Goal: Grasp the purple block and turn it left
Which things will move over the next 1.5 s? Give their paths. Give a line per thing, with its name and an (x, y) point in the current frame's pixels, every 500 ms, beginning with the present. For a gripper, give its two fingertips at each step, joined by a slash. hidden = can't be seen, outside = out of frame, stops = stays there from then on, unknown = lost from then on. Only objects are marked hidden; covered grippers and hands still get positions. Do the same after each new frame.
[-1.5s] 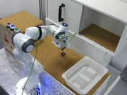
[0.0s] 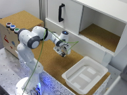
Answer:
dark purple block: (63, 54) (63, 54) hidden (61, 51)
robot gripper: (60, 55)/(66, 53) (62, 55)/(64, 53) (61, 53)/(63, 52) (61, 52)/(61, 50)

